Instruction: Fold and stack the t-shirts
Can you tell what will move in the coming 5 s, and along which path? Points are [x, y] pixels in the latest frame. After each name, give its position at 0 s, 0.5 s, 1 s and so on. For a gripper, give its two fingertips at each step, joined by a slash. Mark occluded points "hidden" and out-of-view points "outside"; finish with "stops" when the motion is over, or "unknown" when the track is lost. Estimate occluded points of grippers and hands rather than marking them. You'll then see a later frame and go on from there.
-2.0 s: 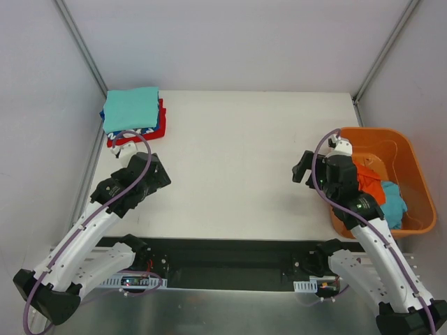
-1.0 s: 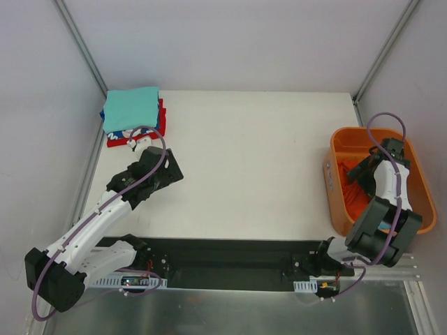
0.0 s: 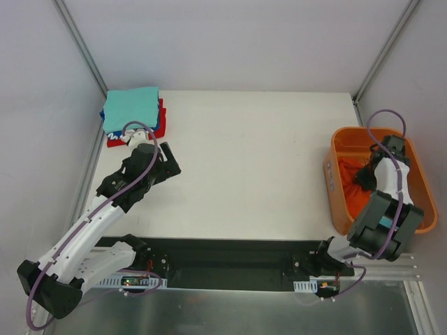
orange t-shirt: [359, 186] [384, 134] [299, 116] [237, 171] [237, 171] [237, 171] [233, 170] [223, 168] [210, 170] [227, 180] [233, 173]
robot's left gripper: [151, 173]/[176, 163] [146, 165]/[171, 155] [144, 165]/[169, 155] [147, 173]/[172, 164] [177, 191]/[198, 185] [195, 191]/[209, 187] [208, 184]/[209, 184] [199, 151]/[199, 151] [185, 136]/[185, 137] [189, 132]/[189, 133] [200, 143]/[218, 135]
robot's right gripper: [359, 185]/[361, 187] [396, 131]/[400, 134] [298, 110]/[302, 109] [263, 154]/[286, 149] [260, 195]/[282, 191] [256, 202]/[274, 200] [265, 201]/[265, 201] [275, 158]/[275, 158] [280, 150]/[281, 150] [294, 154]/[294, 154] [281, 157]/[298, 156]

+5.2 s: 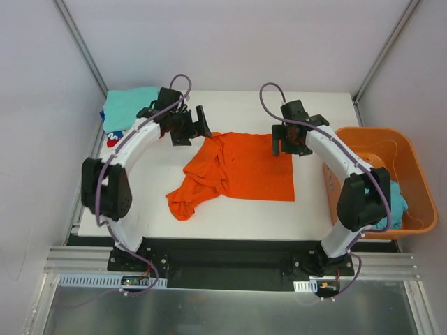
orange t-shirt: [235, 170] [235, 170] [235, 170] [235, 169] [229, 167] [215, 181] [208, 184] [219, 158] [232, 145] stops
robot's left gripper: [191, 143]/[212, 136] [183, 177]/[205, 170] [195, 178]/[209, 173] [201, 172]/[201, 172] [188, 154]/[189, 154] [115, 123]/[115, 124] [103, 97]/[104, 97] [155, 113]/[178, 107] [154, 150]/[178, 140] [173, 215]/[194, 206] [183, 207]/[195, 202]
robot's right gripper: [278, 155]/[299, 154] [280, 185]/[302, 187] [279, 185]/[299, 189] [280, 189]/[299, 193] [294, 184]/[294, 184] [353, 145]/[353, 145] [352, 161]/[352, 161] [289, 165]/[313, 169] [286, 172]/[310, 176] [290, 183]/[313, 188] [291, 184]/[315, 189]

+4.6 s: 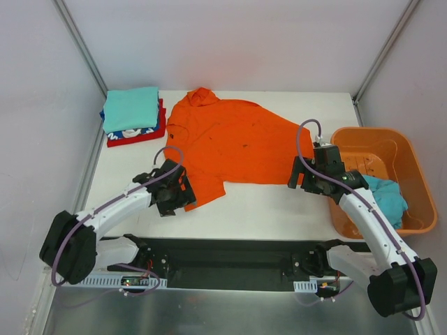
orange t-shirt: [232, 145] [232, 145] [231, 146] [224, 154] [221, 157] [221, 157] [222, 153] [192, 165] [200, 188] [226, 184] [229, 178]
robot's left gripper: [175, 212]/[195, 204] [185, 206]/[194, 203] [192, 204]/[192, 204] [154, 202]/[155, 202] [154, 205]/[154, 205] [154, 205]/[155, 204] [150, 153]/[151, 153] [69, 104]/[69, 104] [49, 96]/[50, 96] [166, 87]/[167, 86] [186, 112]/[186, 112]
robot's right gripper: [290, 183]/[313, 188] [291, 184]/[315, 189] [294, 184]/[318, 189] [290, 193]/[313, 199] [281, 211]/[296, 214] [284, 217]/[289, 218] [289, 173]/[289, 173] [344, 141]/[344, 141] [353, 154]/[353, 154] [325, 131]/[325, 131] [300, 137]/[300, 137]

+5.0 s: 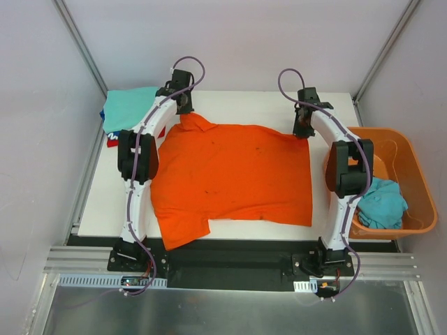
orange t-shirt: [229, 177] [229, 181] [228, 187] [228, 189] [228, 190] [228, 190] [228, 190] [228, 181] [229, 171] stops
robot's left gripper: [186, 112]/[186, 112] [177, 131]/[178, 131] [175, 158]/[175, 158] [176, 164]/[176, 164] [179, 160]/[180, 160] [165, 187]/[186, 177] [177, 158]/[198, 148] [180, 157]/[199, 147] [183, 146]/[201, 135] [172, 185]/[193, 174] [168, 228]/[179, 219]
robot's right gripper: [300, 137]/[300, 137] [304, 142]/[304, 142] [309, 151]/[309, 151] [311, 152]/[311, 152] [311, 153]/[312, 153] [297, 162]/[319, 164] [280, 156]/[303, 157] [278, 155]/[299, 158] [278, 140]/[298, 143] [281, 165]/[304, 168] [285, 193]/[308, 198]

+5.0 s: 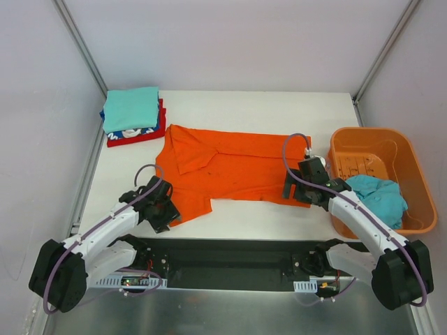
orange t-shirt: [229, 170] [229, 170] [229, 170] [229, 169] [229, 164] [231, 158] [233, 154] stops
robot's left gripper: [168, 227]/[178, 220] [170, 222]/[171, 221] [171, 218]/[172, 217] [174, 211]/[174, 210] [178, 184]/[179, 184] [178, 151]/[179, 150] [178, 137]/[179, 137] [179, 131]/[184, 129] [177, 142]/[196, 131] [189, 158]/[210, 149] [196, 148]/[215, 139]
robot's right gripper: [285, 194]/[308, 199] [289, 199]/[313, 206] [300, 201]/[314, 208] [304, 203]/[305, 203] [304, 184]/[304, 184] [303, 167]/[303, 167] [308, 164]/[308, 164] [305, 160]/[310, 162] [277, 152]/[299, 156] [268, 168]/[290, 170] [272, 169]/[294, 171]

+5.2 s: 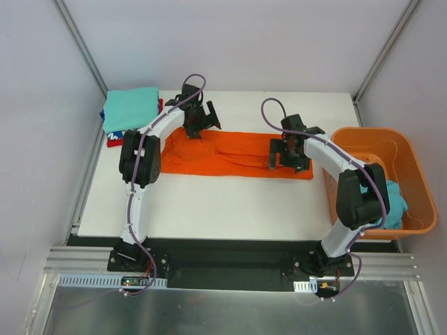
orange t-shirt: [234, 154] [234, 154] [234, 154] [234, 154] [234, 154] [234, 154] [239, 161] [238, 169] [239, 165] stops
robot's left gripper: [202, 137]/[221, 128] [199, 143]/[218, 134] [186, 166]/[207, 158] [181, 172]/[202, 162] [179, 175]/[200, 164] [185, 152]/[206, 142] [206, 142]/[224, 131] [237, 127]/[251, 113] [243, 123]/[256, 109] [235, 105]/[253, 98] [204, 214]/[224, 210]
robot's right gripper: [273, 169]/[295, 171] [273, 147]/[295, 149] [275, 163]/[298, 164] [264, 172]/[286, 171] [260, 152]/[280, 153] [268, 141]/[288, 143] [269, 161]/[290, 163] [227, 214]/[246, 209] [231, 224]/[251, 216] [261, 196]/[287, 195] [265, 220]/[288, 219]

